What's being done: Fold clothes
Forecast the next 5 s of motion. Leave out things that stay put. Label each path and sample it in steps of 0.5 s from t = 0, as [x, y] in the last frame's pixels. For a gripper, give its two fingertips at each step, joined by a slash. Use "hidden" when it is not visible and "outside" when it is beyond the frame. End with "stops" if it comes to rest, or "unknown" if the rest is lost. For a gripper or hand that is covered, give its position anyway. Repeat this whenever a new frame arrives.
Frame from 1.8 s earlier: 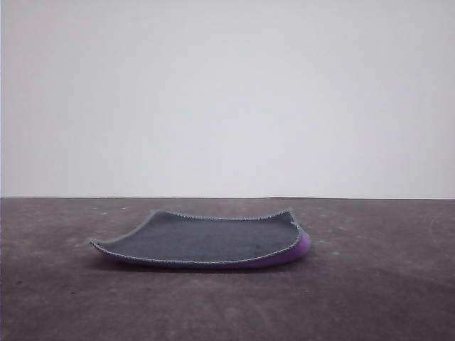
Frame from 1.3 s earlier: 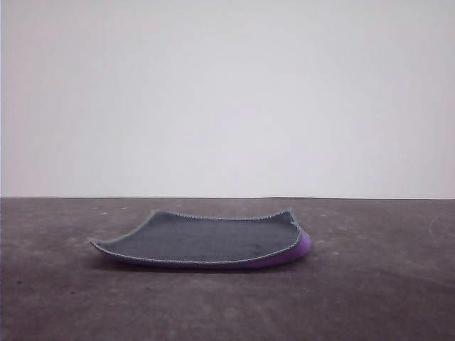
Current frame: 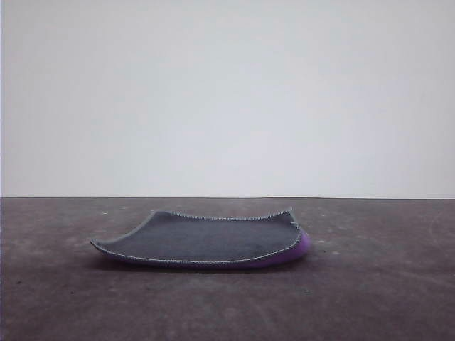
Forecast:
robot's left gripper: outside [33, 79]/[34, 79] [69, 112]/[72, 110] [55, 121]/[83, 105] [103, 155]/[127, 140] [143, 182]/[164, 169] [149, 220]/[169, 207] [156, 216]/[176, 203] [168, 213]/[185, 202] [175, 211]/[175, 210] [166, 213]/[166, 213]
robot's right gripper: outside [433, 66]/[433, 66] [429, 96]/[430, 97] [414, 92]/[443, 101] [348, 126]/[372, 138] [300, 185]/[322, 198] [276, 188]/[295, 202] [269, 206]/[288, 220] [269, 211]/[277, 217] [274, 216]/[274, 216] [275, 207]/[275, 207]

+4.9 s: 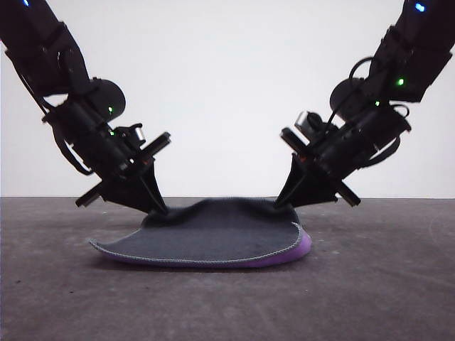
purple and grey cloth: [209, 236] [208, 237] [208, 237] [207, 238] [205, 240] [202, 246] [202, 246] [201, 246] [200, 246] [186, 242] [163, 234]
robot's left gripper: [167, 219]/[167, 219] [150, 204]/[151, 203] [140, 215]/[141, 215] [130, 218]/[131, 218] [122, 221]/[127, 217] [110, 222]/[135, 203] [93, 186]/[117, 169] [89, 185]/[113, 168] [91, 185]/[114, 168] [84, 184]/[107, 168] [86, 184]/[109, 167]
robot's right gripper: [274, 214]/[274, 214] [284, 209]/[284, 209] [299, 217]/[299, 217] [283, 217]/[283, 217] [285, 214]/[292, 222] [288, 185]/[319, 223] [306, 186]/[339, 226] [299, 211]/[332, 251] [277, 230]/[286, 241] [257, 217]/[257, 217] [174, 178]/[174, 179]

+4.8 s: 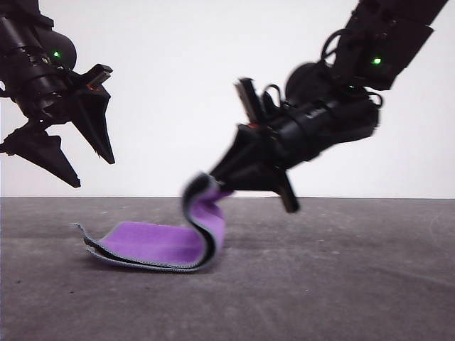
purple and grey cloth: [168, 237] [156, 230] [153, 233] [148, 237] stops
robot's left gripper: [86, 184]/[109, 167] [88, 183]/[110, 167] [89, 183]/[111, 167] [87, 183]/[110, 167] [85, 183]/[109, 166] [60, 148]/[90, 134] [30, 102]/[62, 89] [1, 119]/[34, 106] [16, 114]/[17, 114] [16, 114]/[17, 114] outside/[0, 79]
robot's right gripper: [203, 194]/[203, 195] [162, 186]/[162, 186] [151, 194]/[151, 194] [136, 171]/[155, 206] [153, 145]/[175, 189] [256, 112]/[287, 137] [389, 56]/[428, 67] [437, 112]/outside outside stops

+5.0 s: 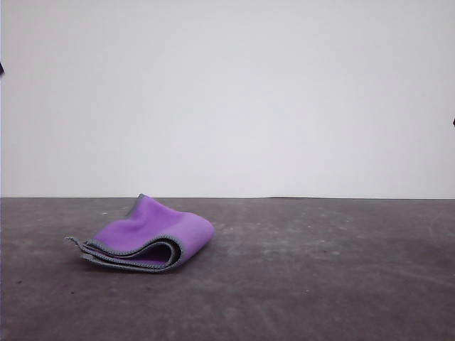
robot's left gripper: outside/[0, 79] outside outside outside stops

